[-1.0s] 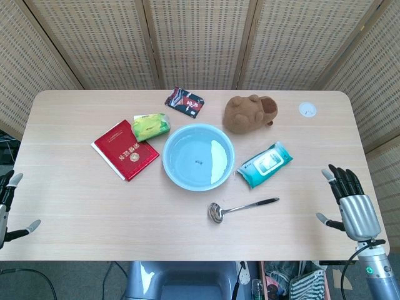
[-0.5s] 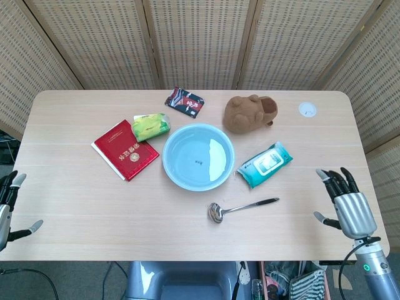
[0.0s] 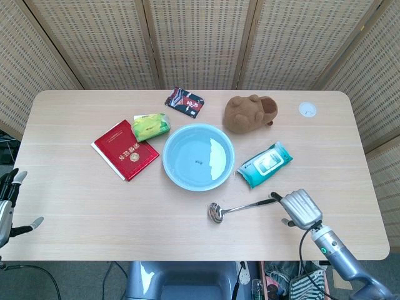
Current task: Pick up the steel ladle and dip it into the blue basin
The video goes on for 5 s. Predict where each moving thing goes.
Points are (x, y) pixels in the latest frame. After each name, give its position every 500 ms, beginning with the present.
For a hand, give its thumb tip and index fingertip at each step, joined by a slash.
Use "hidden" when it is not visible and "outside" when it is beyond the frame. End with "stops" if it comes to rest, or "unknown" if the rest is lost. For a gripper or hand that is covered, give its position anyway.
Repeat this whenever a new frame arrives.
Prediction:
steel ladle with black handle: (241, 208) (241, 208) (241, 208) (241, 208) (241, 208) (241, 215) (245, 209) (241, 191) (227, 162) (217, 140) (219, 141)
left robot hand: (43, 217)/(27, 172) (46, 213)/(30, 167) (46, 212)/(31, 166) (47, 212)/(32, 166) (47, 211)/(33, 166) (47, 211)/(33, 167) (49, 212)/(35, 167) (50, 212)/(36, 167) (50, 211)/(37, 166) (49, 210)/(34, 166) (47, 209)/(33, 164)
right robot hand: (283, 220)/(272, 194) (266, 212)/(256, 196) (264, 208)/(254, 195) (262, 206)/(254, 194) (261, 205)/(253, 194) (261, 206)/(255, 198) (269, 202)/(265, 196) (265, 185)/(262, 179) (252, 156)/(249, 150) (233, 139)/(229, 133) (227, 139)/(225, 133)

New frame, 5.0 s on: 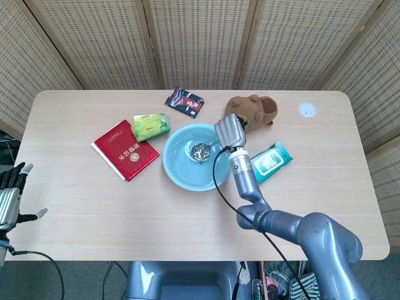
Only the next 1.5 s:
steel ladle with black handle: (219, 141) (221, 151) (225, 158) (226, 148)
right robot hand: (227, 139)/(225, 133) (227, 151)/(225, 145) (236, 156)/(233, 150) (241, 149)/(239, 143)

